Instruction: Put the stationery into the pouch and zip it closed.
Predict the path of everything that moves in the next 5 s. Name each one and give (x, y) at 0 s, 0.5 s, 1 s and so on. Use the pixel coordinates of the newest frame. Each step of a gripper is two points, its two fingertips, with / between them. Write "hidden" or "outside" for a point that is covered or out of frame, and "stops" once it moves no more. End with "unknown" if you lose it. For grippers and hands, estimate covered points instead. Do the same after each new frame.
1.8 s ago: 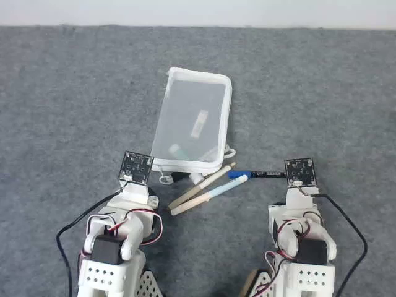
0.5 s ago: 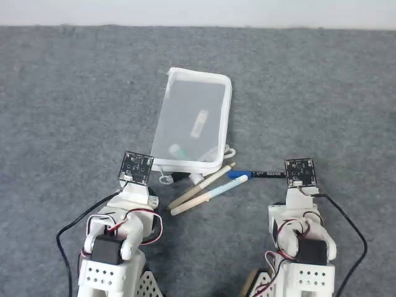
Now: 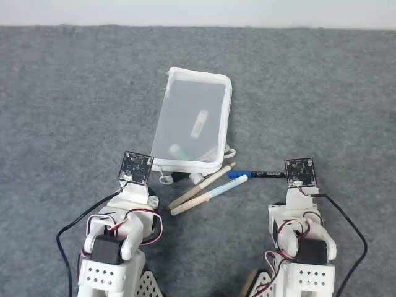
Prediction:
left gripper: (139, 200)/(144, 202) (139, 200)/(144, 202) (139, 200)/(144, 202) (139, 200)/(144, 202) (139, 200)/(144, 202) (139, 199)/(144, 201) (138, 195)/(143, 196) (136, 189)/(141, 191) (131, 186)/(136, 187) (126, 184)/(131, 185) (120, 183)/(125, 184)
right gripper: (283, 209)/(288, 208) (283, 209)/(288, 208) (283, 209)/(288, 208) (283, 209)/(288, 208) (283, 209)/(288, 208) (283, 209)/(288, 208) (286, 201)/(291, 200) (284, 188)/(291, 186) (270, 177)/(281, 171) (246, 172)/(261, 161) (220, 169)/(237, 155)

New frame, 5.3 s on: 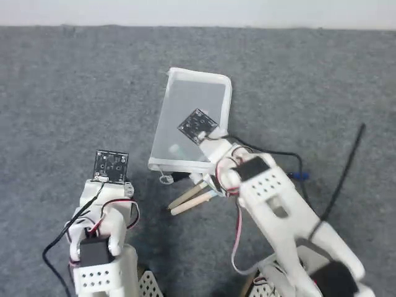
white mesh zipper pouch: (192, 121) (184, 109) (179, 102) (178, 100) (178, 100) (178, 100) (178, 100) (187, 100) (190, 105) (189, 107) (185, 111)
left gripper: (116, 183)/(121, 183) (116, 183)/(121, 183) (116, 183)/(121, 183) (116, 183)/(121, 183) (116, 183)/(121, 183) (116, 183)/(121, 183) (116, 181)/(127, 174) (115, 171)/(139, 169) (123, 158)/(152, 161) (133, 145)/(168, 153) (134, 142)/(170, 147)
right gripper: (205, 167)/(223, 152) (202, 151)/(218, 139) (194, 146)/(210, 134) (181, 155)/(198, 141) (178, 164)/(195, 149) (183, 173)/(199, 158) (191, 166)/(196, 160) (191, 170)/(197, 164) (197, 173)/(203, 167) (197, 170)/(202, 165) (191, 168)/(197, 162)

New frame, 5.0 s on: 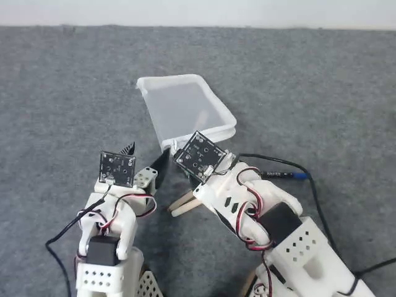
white mesh zipper pouch: (185, 111) (177, 113) (170, 115) (162, 116) (153, 116) (149, 118) (152, 116) (155, 115) (158, 116) (155, 120) (142, 119)
left gripper: (134, 142)/(170, 147) (128, 141)/(152, 145) (122, 140)/(134, 143) (116, 140)/(120, 142) (109, 140)/(113, 142) (103, 142)/(108, 143) (109, 141)/(115, 145) (114, 140)/(123, 147) (118, 141)/(129, 150) (118, 146)/(126, 153) (109, 147)/(116, 152)
right gripper: (191, 168)/(197, 162) (193, 168)/(199, 162) (195, 167)/(200, 161) (201, 160)/(207, 155) (215, 144)/(222, 139) (217, 143)/(223, 137) (214, 154)/(221, 147) (211, 165)/(218, 157) (208, 172)/(216, 163) (207, 167)/(219, 154) (212, 157)/(229, 143)

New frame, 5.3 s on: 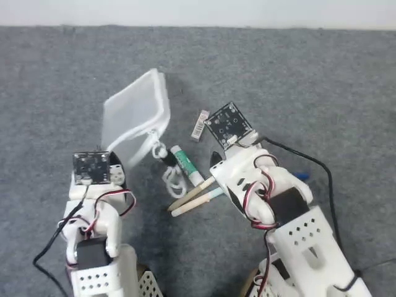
white mesh zipper pouch: (135, 118) (133, 117) (131, 115) (129, 113) (116, 124) (115, 130) (115, 131) (115, 131) (116, 130) (121, 130) (125, 129)
small eraser with barcode: (200, 124) (200, 124) (200, 124) (200, 124) (200, 124) (200, 124) (200, 125) (200, 127) (201, 132) (206, 133) (211, 134)
left gripper: (104, 148)/(110, 152) (100, 147)/(106, 149) (97, 145)/(103, 147) (93, 143)/(99, 144) (79, 138)/(84, 139) (78, 141)/(84, 142) (79, 142)/(84, 143) (79, 142)/(84, 143) (79, 141)/(85, 143) (84, 140)/(89, 141) (88, 139)/(93, 140)
right gripper: (214, 152)/(235, 137) (210, 144)/(231, 131) (206, 136)/(228, 125) (202, 127)/(225, 119) (197, 126)/(220, 120) (193, 126)/(214, 121) (192, 126)/(211, 123) (194, 125)/(207, 124) (195, 127)/(207, 125) (199, 127)/(211, 125) (203, 128)/(216, 125)

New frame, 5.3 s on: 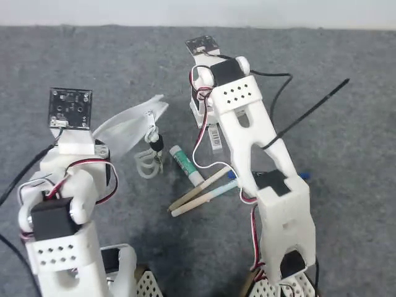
white mesh zipper pouch: (128, 129) (140, 132) (140, 131) (140, 131) (140, 131) (139, 131) (139, 131) (139, 131) (140, 132) (140, 133) (139, 135)
small eraser with barcode: (213, 134) (214, 145) (217, 144) (191, 123) (164, 125) (161, 132) (147, 123) (144, 120) (144, 123) (145, 125) hidden
left gripper: (90, 138)/(96, 139) (101, 139)/(107, 141) stops
right gripper: (205, 128)/(218, 125) (205, 135)/(219, 131) (206, 131)/(222, 124) (175, 118)/(192, 105) (150, 123)/(167, 110) (148, 129)/(164, 116) (137, 122)/(152, 110) (134, 119)/(148, 107) (135, 122)/(148, 110) (136, 124)/(148, 113) (138, 130)/(152, 115)

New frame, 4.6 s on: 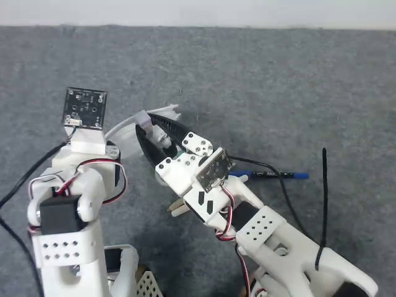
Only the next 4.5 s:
white mesh zipper pouch: (140, 133) (139, 135) (137, 137) (138, 137) (137, 135) (137, 132) (133, 131) (114, 127) (94, 126) (90, 126)
left gripper: (103, 138)/(108, 140) (101, 138)/(106, 141) (98, 139)/(104, 141) (98, 139)/(104, 141) (98, 138)/(104, 141) (98, 138)/(104, 141) (94, 139)/(100, 141) (78, 140)/(83, 141) (60, 144)/(66, 144) (57, 145)/(62, 145)
right gripper: (137, 125)/(148, 114) (138, 132)/(153, 116) (140, 139)/(158, 118) (149, 143)/(168, 124) (158, 143)/(181, 129) (179, 146)/(201, 134) (200, 159)/(224, 146) (200, 165)/(225, 153) (182, 163)/(204, 151) (174, 163)/(194, 150)

